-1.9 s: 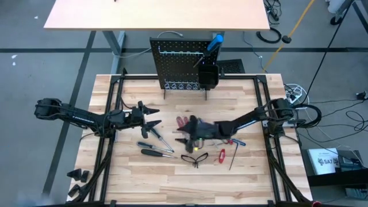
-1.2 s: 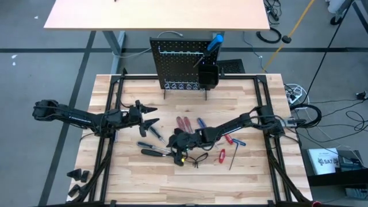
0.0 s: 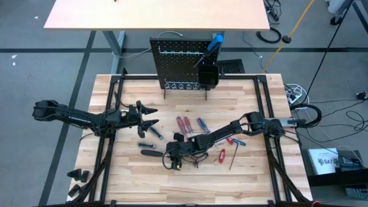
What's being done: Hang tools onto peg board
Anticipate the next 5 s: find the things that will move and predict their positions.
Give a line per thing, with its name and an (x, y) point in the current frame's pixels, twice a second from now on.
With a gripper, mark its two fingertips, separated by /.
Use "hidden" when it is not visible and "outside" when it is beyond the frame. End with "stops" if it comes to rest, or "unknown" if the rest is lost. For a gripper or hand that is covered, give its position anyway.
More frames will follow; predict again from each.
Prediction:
black-handled screwdriver: (158, 154) (158, 152) (156, 144) (165, 123) (164, 116) (155, 120) (155, 120) (156, 121) (164, 108) (175, 91) (184, 84)
robot's left gripper: (158, 110)/(159, 120) (158, 110)/(159, 120) (153, 110)/(152, 121) (144, 109)/(143, 121) (148, 108)/(148, 119) (154, 110)/(154, 121) (154, 114)/(154, 119) (157, 115)/(156, 120) (166, 104)/(167, 108) (180, 86)/(182, 90) (188, 77)/(191, 81)
robot's right gripper: (167, 156)/(168, 151) (168, 152)/(168, 151) (167, 143)/(167, 143) (175, 124)/(175, 123) (170, 121)/(170, 120) (162, 124)/(162, 123) (163, 124)/(163, 123) (164, 127)/(165, 122) (192, 120)/(194, 115) (205, 115)/(208, 111) (205, 117)/(208, 113)

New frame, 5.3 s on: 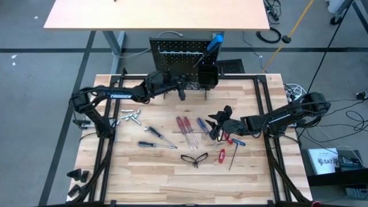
black-handled screwdriver: (189, 80) (190, 80) (190, 80) (192, 81) (194, 82) stops
robot's left gripper: (191, 76)/(193, 80) (191, 75)/(193, 79) (191, 76)/(193, 80) (195, 77)/(197, 80) (195, 78)/(197, 82) (194, 76)/(198, 84) (190, 78)/(194, 87) (178, 96)/(181, 105) (168, 110)/(170, 120) (167, 101)/(170, 111) (171, 111)/(171, 122)
robot's right gripper: (206, 120)/(208, 116) (206, 122)/(208, 118) (205, 122)/(208, 118) (206, 121)/(208, 117) (206, 121)/(208, 117) (205, 121)/(208, 117) (206, 121)/(208, 117) (205, 124)/(208, 120) (205, 124)/(208, 121) (204, 129)/(207, 125) (203, 135)/(205, 132)

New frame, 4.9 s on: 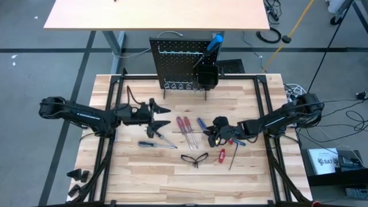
robot's left gripper: (171, 111)/(171, 122) (169, 105)/(171, 115) (158, 107)/(160, 118) (160, 112)/(162, 122) (166, 120)/(166, 130) (171, 122)/(171, 132) (172, 123)/(173, 133) (172, 122)/(173, 132) (168, 119)/(170, 128) stops
robot's right gripper: (203, 132)/(205, 129) (200, 140)/(202, 137) (189, 135)/(189, 130) (191, 132)/(192, 127) (193, 130)/(194, 126) (194, 126)/(196, 122) (195, 126)/(197, 122) (184, 126)/(186, 122) (177, 134)/(179, 130) (167, 139)/(169, 135) (166, 140)/(167, 135)

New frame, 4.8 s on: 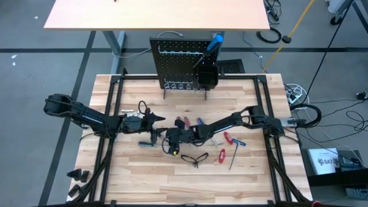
blue and black screwdriver: (161, 137) (161, 137) (167, 135) (174, 127) (175, 121) (174, 120) (173, 120) (173, 120) (172, 107) (173, 94) (179, 87)
robot's left gripper: (165, 119)/(168, 128) (165, 119)/(168, 128) (164, 116)/(168, 125) (161, 114)/(165, 123) (158, 113)/(162, 124) (166, 115)/(167, 127) (175, 115)/(175, 126) (175, 118)/(175, 122) (175, 105)/(176, 108) (178, 88)/(179, 91) (187, 81)/(189, 84)
robot's right gripper: (166, 140)/(167, 135) (167, 143)/(168, 138) (172, 138)/(172, 137) (180, 128)/(180, 127) (184, 121)/(184, 121) (179, 122)/(179, 122) (179, 123)/(179, 123) (179, 124)/(179, 123) (199, 116)/(202, 111) (208, 117)/(212, 113) (208, 118)/(212, 113)

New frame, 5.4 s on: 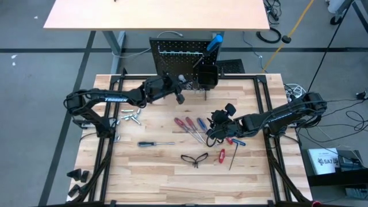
blue and black screwdriver: (156, 144) (156, 144) (156, 144) (156, 144) (156, 144) (156, 144) (156, 144) (156, 144) (156, 144) (163, 144) (173, 145)
robot's left gripper: (186, 79)/(188, 81) (186, 78)/(188, 80) (190, 80)/(191, 83) (190, 79)/(192, 83) (186, 78)/(190, 86) (180, 97)/(182, 106) (169, 125)/(170, 134) (148, 137)/(150, 145) (147, 140)/(147, 147) (157, 140)/(157, 144) (165, 143)/(165, 147)
robot's right gripper: (208, 118)/(211, 113) (206, 116)/(210, 111) (207, 113)/(210, 108) (207, 112)/(210, 107) (207, 113)/(210, 108) (204, 114)/(208, 110) (195, 126)/(196, 120) (193, 124)/(194, 118) (189, 128)/(190, 123) (186, 128)/(188, 122) (186, 140)/(186, 135)

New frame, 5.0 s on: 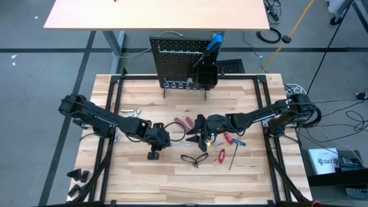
blue and black screwdriver: (173, 145) (175, 145) (175, 145) (179, 142) (183, 136) (179, 131) (174, 128) (174, 126) (175, 111) (172, 80) (175, 80)
robot's left gripper: (165, 143)/(165, 147) (168, 144)/(167, 147) (168, 143)/(167, 147) (168, 135)/(166, 144) (165, 121)/(165, 131) (167, 121)/(166, 131) (175, 124)/(173, 135) (176, 126)/(175, 130) (175, 103)/(176, 106) (176, 75)/(178, 78) (178, 76)/(180, 78)
robot's right gripper: (186, 140)/(186, 135) (187, 145)/(187, 140) (181, 150)/(181, 147) (188, 144)/(188, 144) (191, 135)/(191, 135) (188, 133)/(188, 132) (180, 131)/(180, 131) (180, 131)/(180, 130) (193, 117)/(196, 111) (202, 111)/(205, 104) (204, 103)/(207, 97)

